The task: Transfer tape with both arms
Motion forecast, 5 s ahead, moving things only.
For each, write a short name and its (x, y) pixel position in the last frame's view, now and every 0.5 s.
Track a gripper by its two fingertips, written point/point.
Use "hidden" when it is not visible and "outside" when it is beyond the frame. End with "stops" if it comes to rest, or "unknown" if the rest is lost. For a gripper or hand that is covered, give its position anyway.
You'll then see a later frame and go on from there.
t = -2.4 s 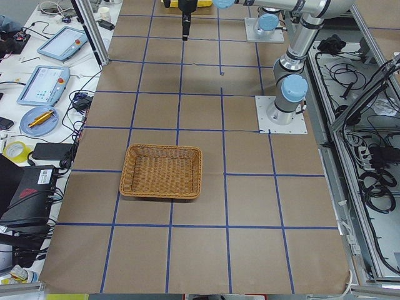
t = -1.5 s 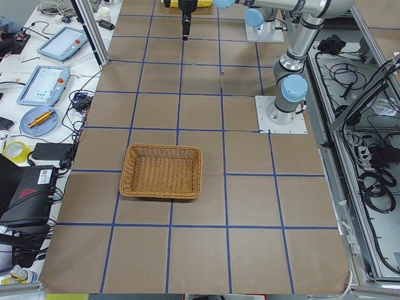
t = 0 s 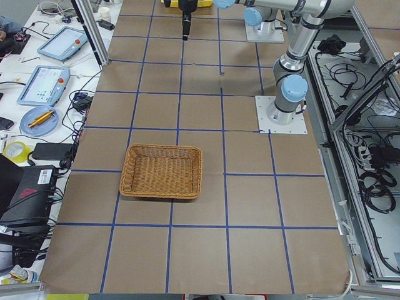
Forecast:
yellow tape roll: hidden hidden hidden hidden hidden hidden (180, 28) (177, 48) (177, 53) (177, 58) (177, 61)
robot's left gripper: (185, 41)/(185, 28) (185, 41)/(185, 28) (185, 41)/(185, 28) (185, 41)/(185, 28) (185, 41)/(185, 28) (185, 41)/(185, 28) (185, 41)/(185, 28) (185, 41)/(185, 28) (185, 41)/(185, 28) (184, 45)/(184, 32) (179, 54)/(179, 41)
robot's right gripper: outside outside outside outside outside (188, 2)/(188, 0) (178, 35)/(179, 33) (176, 58)/(177, 56) (175, 64)/(177, 61) (170, 53)/(176, 47) (169, 12)/(174, 6)

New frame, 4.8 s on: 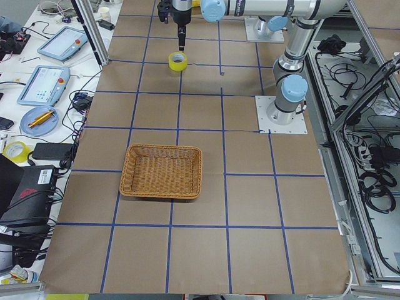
yellow tape roll: (177, 61) (177, 61) (177, 61) (177, 62) (174, 65) (164, 72) (155, 80) (155, 123) (157, 146) (160, 162) (161, 168)
robot's left gripper: (182, 51)/(181, 38) (173, 57)/(174, 45) (172, 63)/(173, 52) (176, 72)/(178, 63) (178, 71)/(178, 67) (169, 71)/(169, 69) (155, 88)/(155, 85) (152, 135)/(153, 131) (153, 172)/(155, 168) (158, 180)/(160, 174) (150, 157)/(157, 141)
robot's right gripper: (167, 26)/(173, 19) outside outside outside outside stops

